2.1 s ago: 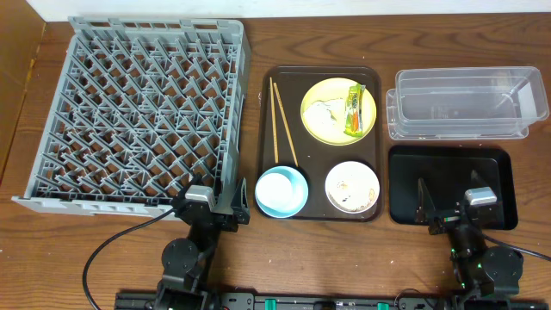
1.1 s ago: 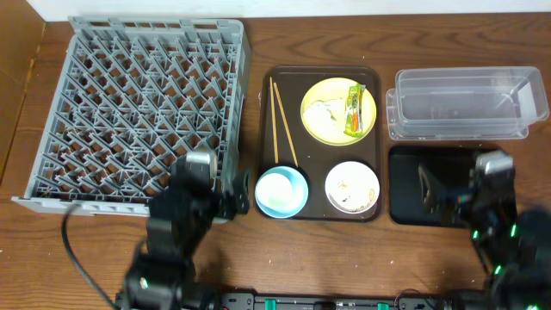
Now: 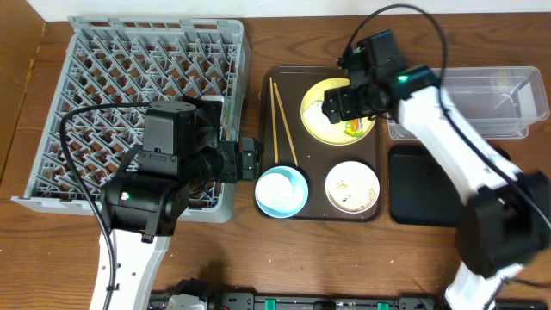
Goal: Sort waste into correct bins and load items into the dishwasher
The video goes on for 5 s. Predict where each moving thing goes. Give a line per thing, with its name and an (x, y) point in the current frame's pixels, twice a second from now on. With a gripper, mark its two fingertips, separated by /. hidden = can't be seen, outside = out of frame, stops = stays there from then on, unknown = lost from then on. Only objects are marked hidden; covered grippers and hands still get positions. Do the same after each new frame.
crumpled white napkin: (325, 115) (325, 115) (367, 107) (435, 114) (438, 120) (439, 120) (439, 120) (439, 120) (439, 120) hidden (439, 120)
yellow-green snack wrapper: (354, 110) (354, 110) (354, 110) (354, 110) (354, 110) (353, 111) (375, 102) (422, 89) (433, 105) hidden (429, 108)
robot's right gripper: (323, 110)/(355, 104) (321, 123)/(323, 123) (392, 86)/(392, 86) (411, 97)/(437, 104) (341, 106)/(368, 103) (346, 114)/(361, 114) (355, 118)/(355, 118) (437, 93)/(437, 93) (432, 90)/(445, 101) (335, 154)/(352, 151) (325, 197)/(334, 193)

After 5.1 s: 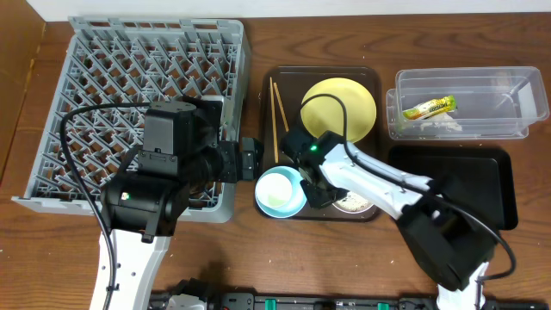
pinkish-white bowl: (352, 187) (359, 172) (382, 170) (405, 168) (410, 164) (414, 166) (404, 169) (387, 172) (371, 175) (361, 180) (356, 183)
rice food scraps: (353, 189) (360, 175) (390, 184) (421, 194) (419, 189) (418, 188) stops
robot's left gripper: (218, 144)/(261, 147) (218, 144)/(261, 147) (218, 144)/(261, 147) (218, 144)/(261, 147) (218, 144)/(261, 147) (218, 144)/(261, 147) (218, 144)/(261, 147) (218, 144)/(261, 147) (218, 144)/(261, 147) (218, 144)/(261, 147) (240, 151)/(283, 157)
robot's right gripper: (328, 198)/(332, 196) (334, 177)/(334, 177) (373, 160)/(373, 160) (400, 161)/(400, 161) (403, 159)/(403, 159) (411, 160)/(411, 160) (413, 163)/(413, 163) (398, 170)/(398, 170) (340, 186)/(340, 186) (325, 190)/(345, 182) (361, 131)/(387, 132)

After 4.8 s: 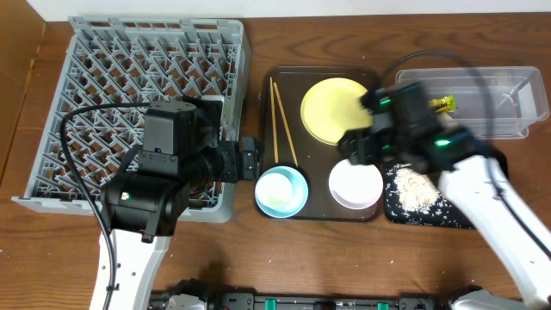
white cup: (275, 190) (275, 190) (275, 190) (287, 172) (323, 130) (309, 164) (299, 158) (301, 151) (303, 143) (247, 112) hidden
robot's left gripper: (219, 144)/(262, 147) (255, 155)/(297, 162) (178, 174)/(222, 160) (189, 179)/(229, 165) (249, 134)/(269, 132) (288, 150)/(290, 157) (301, 159)/(303, 167) (301, 157)/(305, 164) (300, 150)/(306, 158) (240, 120)/(258, 117) (153, 169)/(181, 153)
robot's right gripper: (342, 143)/(369, 140) (357, 139)/(378, 138) (288, 182)/(309, 170) (295, 180)/(295, 180) (334, 121)/(334, 121) (313, 146)/(313, 146) (304, 138)/(304, 138) (305, 134)/(305, 134) (305, 137)/(307, 121) (342, 117)/(350, 104) (340, 156)/(368, 151)

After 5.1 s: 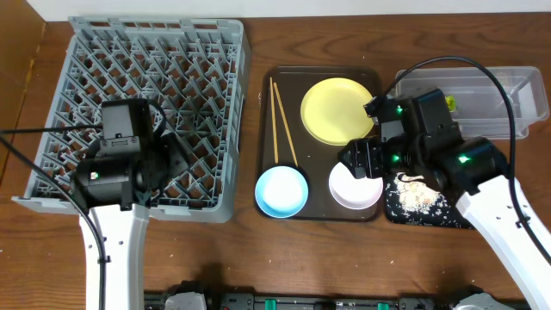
robot's left gripper: (147, 170)/(175, 154) (104, 190)/(124, 166) (99, 203)/(116, 170) (128, 177)/(149, 146) (195, 177)/(230, 168) (197, 183)/(240, 175) stops
robot's right gripper: (341, 156)/(369, 150) (343, 157)/(373, 152) (344, 158)/(374, 154) (339, 153)/(362, 146) (303, 172)/(325, 162) (295, 174)/(331, 158) (297, 178)/(333, 162) (363, 127)/(411, 103) (437, 170)/(495, 161) (432, 175)/(484, 172) (429, 178)/(480, 174)

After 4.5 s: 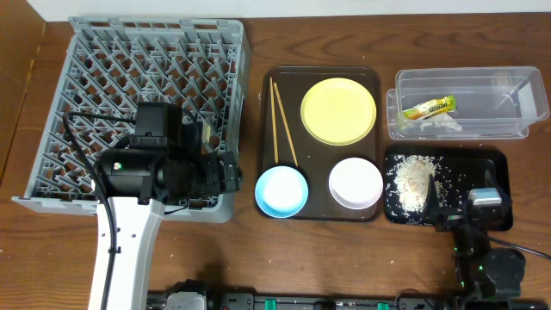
wooden chopstick: (286, 124) (286, 124) (286, 124) (286, 124) (286, 124) (286, 124) (277, 120) (237, 109) (226, 121) hidden hidden
robot's left gripper: (197, 184)/(240, 176) (197, 184)/(240, 176) (200, 176)/(242, 167) (256, 137)/(291, 137) (276, 132)/(295, 132) (286, 134)/(290, 134) (282, 126)/(283, 125) (220, 113)/(222, 113) (214, 116)/(229, 118) (271, 108)/(286, 110) (268, 124)/(279, 125)

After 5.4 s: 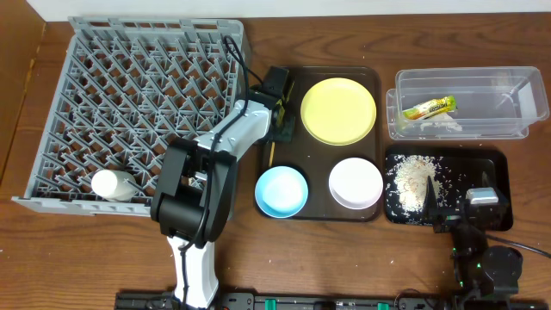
pinkish-white bowl: (356, 183) (356, 183) (356, 183) (356, 183) (347, 175) (305, 135) (255, 106) (192, 94) (183, 83) (188, 69) (194, 63)
wooden chopstick: (276, 123) (244, 106) (223, 121) hidden (222, 131) hidden hidden (222, 131) (222, 131) (222, 131) hidden
robot's left gripper: (274, 132)/(276, 132) (238, 111)/(240, 111) (209, 122)/(229, 125) (279, 140)/(301, 141) (325, 170)/(343, 173) (325, 178)/(326, 178) (190, 95)/(192, 95) (162, 93)/(163, 92) (171, 88)/(172, 88) (170, 69)/(172, 68) (176, 67)/(177, 67)

